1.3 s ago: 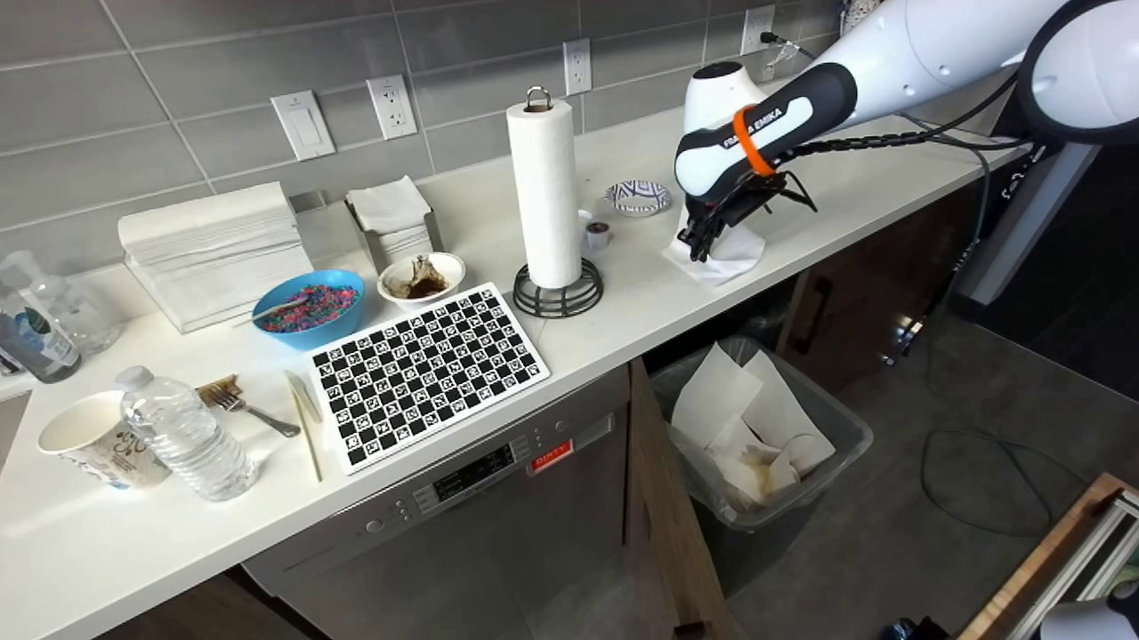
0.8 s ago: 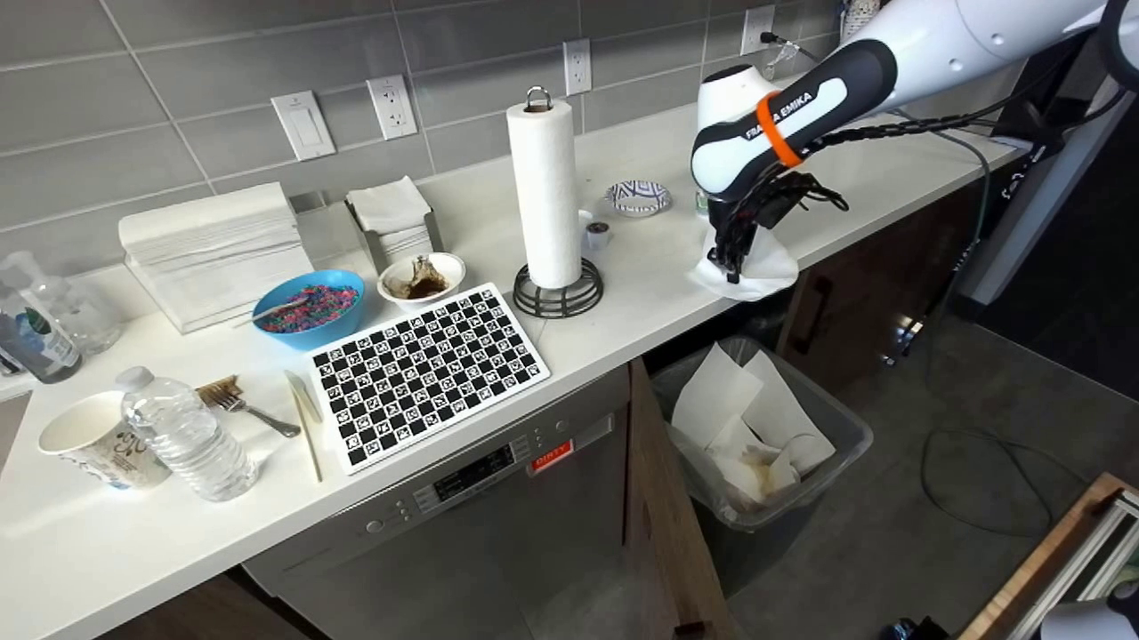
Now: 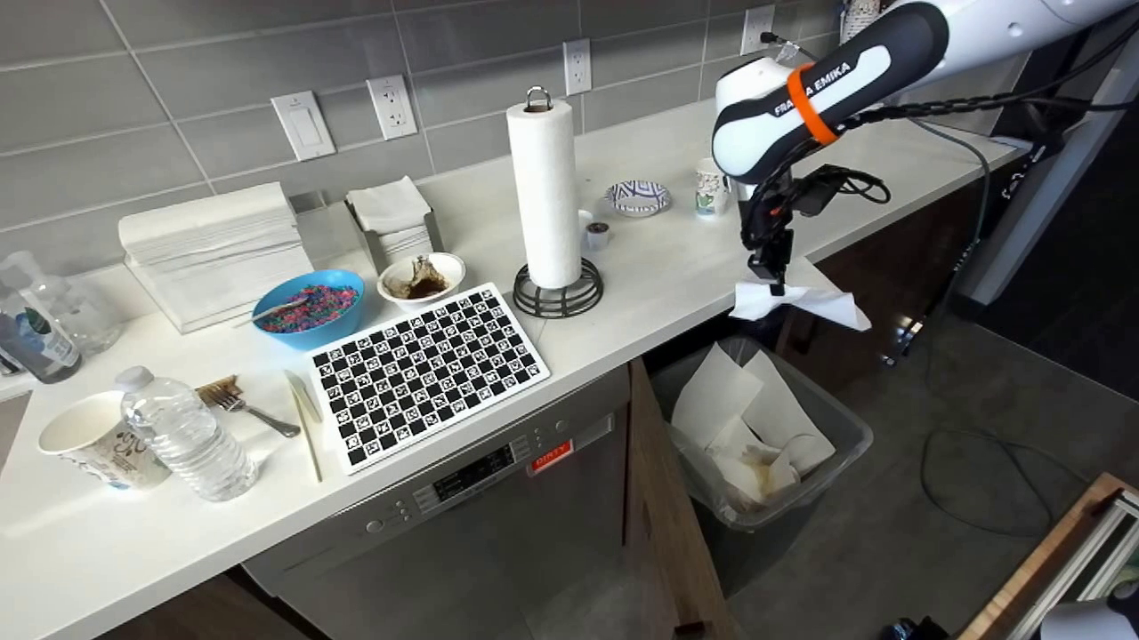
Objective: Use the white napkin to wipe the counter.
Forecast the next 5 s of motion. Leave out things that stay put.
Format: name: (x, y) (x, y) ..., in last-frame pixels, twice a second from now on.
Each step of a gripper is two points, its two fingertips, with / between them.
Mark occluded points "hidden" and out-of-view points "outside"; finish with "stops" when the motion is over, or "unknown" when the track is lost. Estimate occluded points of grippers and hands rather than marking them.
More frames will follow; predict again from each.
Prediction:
white napkin: (799, 304) (764, 261) (722, 241) (692, 242) (690, 252) (697, 263) (729, 277) (733, 265) (737, 253) (733, 244) (712, 239)
gripper: (779, 292)/(779, 292) (747, 221)/(747, 221) (705, 201)/(705, 202) (683, 226)/(683, 226) (677, 245)/(677, 245) (677, 264)/(676, 265) (721, 288)/(721, 288) (794, 300)/(794, 300) (768, 248)/(767, 248) (724, 189)/(723, 189) (702, 195)/(701, 195)

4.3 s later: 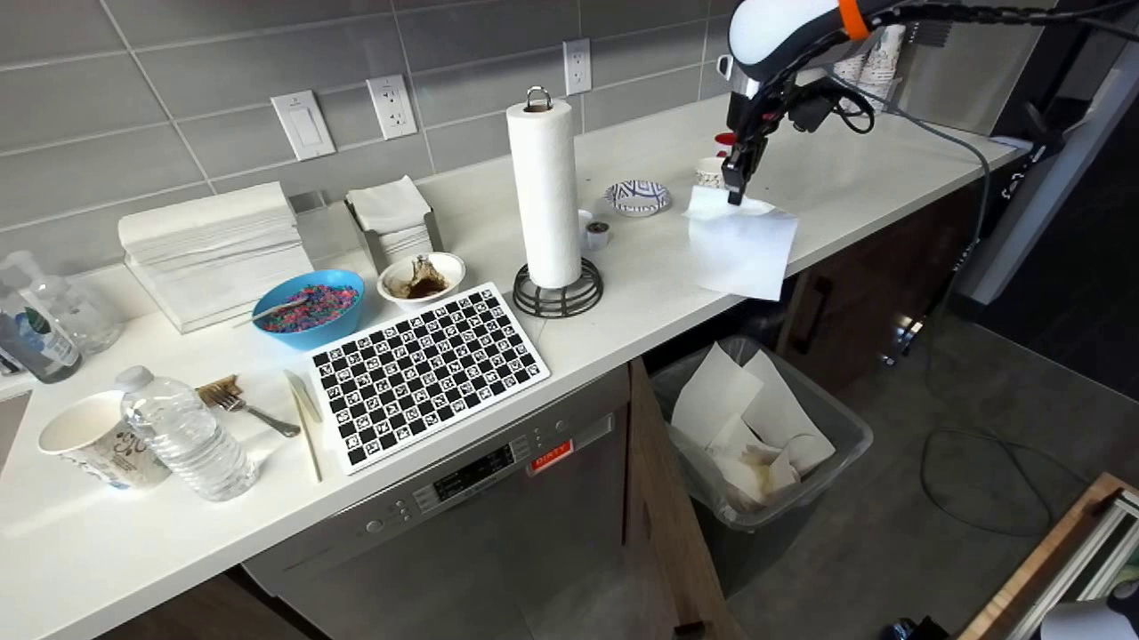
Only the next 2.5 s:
white napkin: (740, 245) (719, 241) (698, 236) (693, 245) (687, 254) (683, 261)
gripper: (737, 204)/(737, 204) (708, 188)/(708, 188) (703, 206)/(697, 212) (715, 197)/(692, 217) (715, 194)/(685, 215) (718, 184)/(687, 206)

